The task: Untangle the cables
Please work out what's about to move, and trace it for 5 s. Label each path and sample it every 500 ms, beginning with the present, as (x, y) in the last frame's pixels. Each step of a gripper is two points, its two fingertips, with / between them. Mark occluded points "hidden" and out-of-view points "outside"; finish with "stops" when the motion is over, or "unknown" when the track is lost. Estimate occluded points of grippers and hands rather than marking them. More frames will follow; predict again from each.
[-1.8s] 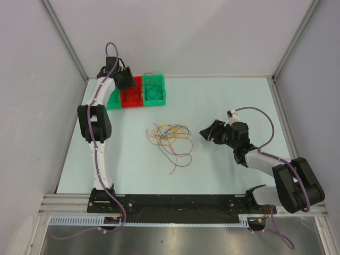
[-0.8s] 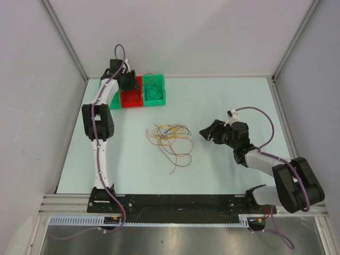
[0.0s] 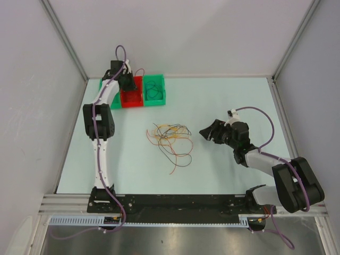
red cable: (135, 84) (133, 86) (132, 87) (131, 91) (131, 94) stops
robot's left gripper: (137, 89)/(137, 89) (134, 91)/(134, 91) (131, 92)/(131, 92) (130, 96)/(130, 96) (132, 101)/(132, 101) (129, 100)/(135, 98) (126, 94)/(135, 92) (122, 84)/(133, 81) (110, 74)/(124, 71) (130, 117)/(143, 117) (144, 141)/(154, 141)

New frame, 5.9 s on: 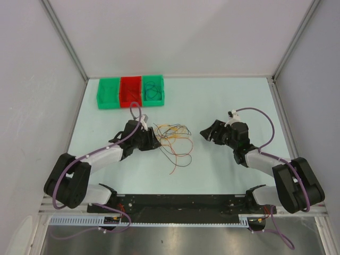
dark brown cable: (175, 145) (175, 145) (175, 145) (171, 144) (163, 118) (150, 83) (133, 70) (115, 71) (102, 59) (90, 47) (97, 61)
robot's left gripper: (154, 146)/(161, 145) (157, 146)/(162, 145) (161, 147)/(162, 146) (159, 141)/(159, 141) (153, 109)/(153, 109) (129, 35)/(129, 35) (119, 43)/(119, 43) (95, 46)/(95, 46) (79, 42)/(79, 42) (66, 18)/(66, 18) (72, 23)/(72, 23)

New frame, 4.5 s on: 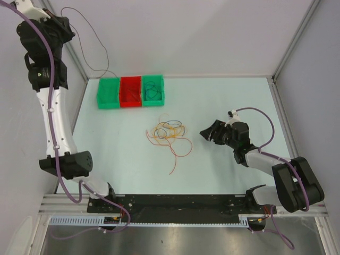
dark brown cable: (89, 47) (97, 62) (102, 70) (105, 65) (108, 62) (105, 65) (99, 66) (97, 68) (101, 73) (104, 77) (106, 80)
robot's left gripper: (66, 18)/(66, 18) (72, 23)/(72, 23) (84, 45)/(84, 45) (88, 22)/(88, 22) (86, 27)/(86, 27) (80, 30)/(80, 30) (69, 30)/(69, 30) (74, 38)/(74, 38) (80, 46)/(80, 46) (82, 52)/(82, 52) (86, 61)/(86, 61)

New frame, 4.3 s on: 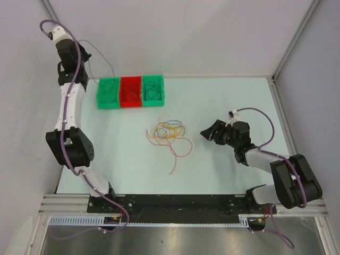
dark brown cable: (104, 76) (105, 79) (107, 82) (109, 86) (109, 87) (109, 89) stops
robot's left gripper: (81, 49)/(81, 49) (85, 59)/(85, 59) (93, 66)/(93, 66) (100, 74)/(100, 74) (95, 87)/(95, 87) (101, 96)/(101, 96) (106, 96)/(106, 96) (112, 90)/(112, 90) (115, 86)/(115, 86) (117, 99)/(117, 99) (110, 93)/(114, 89)

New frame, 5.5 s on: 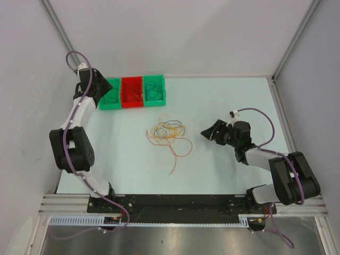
orange cable: (170, 147) (170, 147) (170, 147) (170, 147) (170, 147) (163, 125) (157, 104) (161, 129) (167, 138) (169, 139) (170, 142)
robot's left gripper: (103, 91)/(110, 85) (117, 108)/(126, 103) (136, 131)/(143, 129) (142, 136)/(148, 134) (146, 132)/(149, 132) (147, 130)/(147, 130) (146, 85)/(146, 85) (156, 91)/(156, 91) (163, 116)/(163, 116) (166, 116)/(166, 116) (168, 118)/(168, 118)
robot's right gripper: (202, 132)/(210, 135) (202, 132)/(210, 135) (202, 133)/(210, 136) (202, 133)/(210, 136) (202, 133)/(210, 136) (202, 133)/(210, 136) (202, 133)/(210, 136) (203, 132)/(211, 135) (199, 127)/(205, 124) (179, 132)/(185, 124) (170, 132)/(176, 124)

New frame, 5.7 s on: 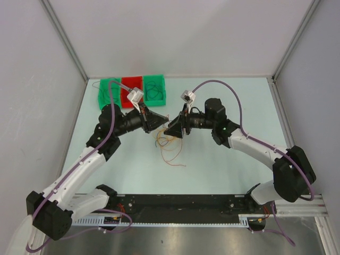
orange cable: (171, 146) (171, 147) (172, 145) (170, 128) (163, 99) (155, 80) (151, 74) (152, 74) (156, 78) (155, 85) (155, 88)
robot's left gripper: (168, 119)/(168, 119) (169, 120)/(169, 120) (159, 117)/(168, 122) (133, 118)/(150, 121) (122, 131)/(141, 131) (104, 136)/(124, 132) (91, 141)/(111, 133) stops
robot's right gripper: (164, 132)/(168, 126) (164, 130)/(164, 129) (163, 129)/(163, 129) (163, 112)/(163, 112) (159, 76)/(159, 76) (152, 57)/(152, 57) (150, 54)/(150, 54) (154, 48)/(154, 48) (154, 56)/(154, 56) (151, 66)/(151, 66) (151, 76)/(151, 76)

